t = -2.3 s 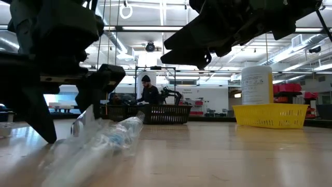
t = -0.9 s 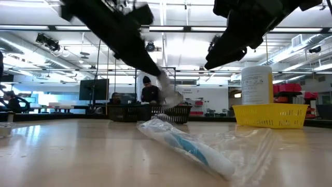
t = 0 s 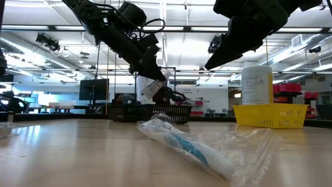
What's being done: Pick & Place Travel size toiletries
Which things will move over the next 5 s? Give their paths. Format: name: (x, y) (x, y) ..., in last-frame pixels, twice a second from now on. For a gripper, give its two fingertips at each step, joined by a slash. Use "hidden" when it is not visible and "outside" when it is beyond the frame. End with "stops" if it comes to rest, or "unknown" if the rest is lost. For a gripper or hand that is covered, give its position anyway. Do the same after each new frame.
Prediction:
robot's left gripper: (162, 80)/(164, 80) (163, 97)/(166, 97) (162, 76)/(165, 75) (146, 57)/(145, 54) (125, 55)/(123, 51) (115, 51)/(112, 46) (82, 74)/(80, 67) (8, 98)/(7, 86) outside outside outside
robot's right gripper: (209, 65)/(206, 68) (207, 61)/(204, 66) (205, 59)/(205, 67) (201, 59)/(203, 72) (191, 65)/(193, 83) (177, 94)/(183, 111) (154, 106)/(165, 121) (155, 108)/(165, 121) (153, 108)/(163, 121) stops

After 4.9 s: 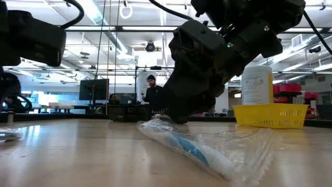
clear packet of white swabs: (5, 135) (11, 135) (80, 111) (121, 102) (121, 101) (121, 101) (136, 114) (219, 85) (251, 98) hidden hidden
robot's left gripper: outside (5, 144)/(1, 144) (93, 111)/(92, 111) (136, 97)/(136, 96) (138, 96)/(138, 95) (138, 96)/(138, 95) (139, 95)/(140, 93) (142, 93)/(144, 91) stops
robot's right gripper: (153, 109)/(162, 121) (152, 108)/(160, 118) (140, 91)/(142, 95) (140, 94)/(140, 96) (141, 96)/(141, 96) (141, 96)/(141, 96) (152, 111)/(152, 111) (228, 77)/(228, 78) (269, 77)/(273, 76) (272, 107)/(277, 106) (240, 89)/(249, 89)

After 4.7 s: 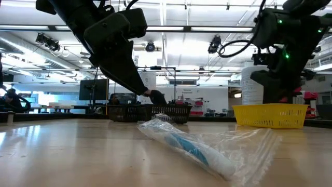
blue and white toothbrush in clear wrapper: (201, 149) (201, 149) (201, 149) (203, 148) (202, 147) (191, 144) (185, 113) (179, 82) (182, 81) (182, 82) (188, 87)
robot's left gripper: (142, 93)/(144, 91) (141, 94)/(141, 92) (152, 72)/(140, 70) (185, 81)/(164, 84) (182, 142)/(161, 155) (169, 152)/(166, 153) (165, 84)/(164, 84) (184, 83)/(185, 83) (193, 79)/(193, 79) stops
robot's right gripper: (265, 105)/(272, 103) (216, 73)/(226, 79) (209, 68)/(215, 78) (199, 71)/(207, 83) (198, 69)/(206, 82) (200, 70)/(206, 81) (202, 51)/(198, 61) (199, 59)/(194, 63) (202, 82)/(199, 82) (200, 83)/(200, 83) (201, 84)/(201, 85)

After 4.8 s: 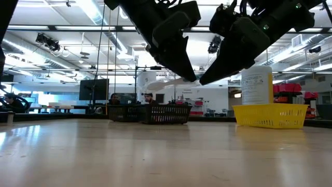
blue and white toothbrush in clear wrapper: (182, 82) (197, 94) (301, 55) hidden hidden hidden hidden hidden hidden hidden hidden
robot's left gripper: (192, 79)/(194, 79) (191, 79)/(194, 79) (191, 79)/(194, 79) (190, 79)/(193, 79) (190, 79)/(193, 79) (190, 79)/(193, 79) (191, 79)/(193, 79) (178, 69)/(178, 69) (134, 21)/(134, 21) (102, 14)/(101, 13) (87, 17)/(87, 17)
robot's right gripper: (200, 83)/(200, 83) (215, 92)/(215, 93) (330, 35)/(325, 39) outside outside outside outside (287, 63)/(282, 67) (244, 12)/(243, 12) outside outside

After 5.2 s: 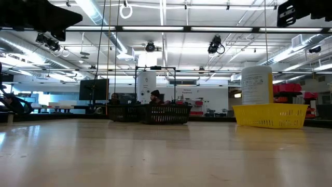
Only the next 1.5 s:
robot's left gripper: (83, 18)/(82, 18) (79, 20)/(78, 20) (76, 21)/(76, 20) (77, 29)/(76, 29)
robot's right gripper: outside outside (303, 3)/(302, 4) (311, 6)/(310, 6)

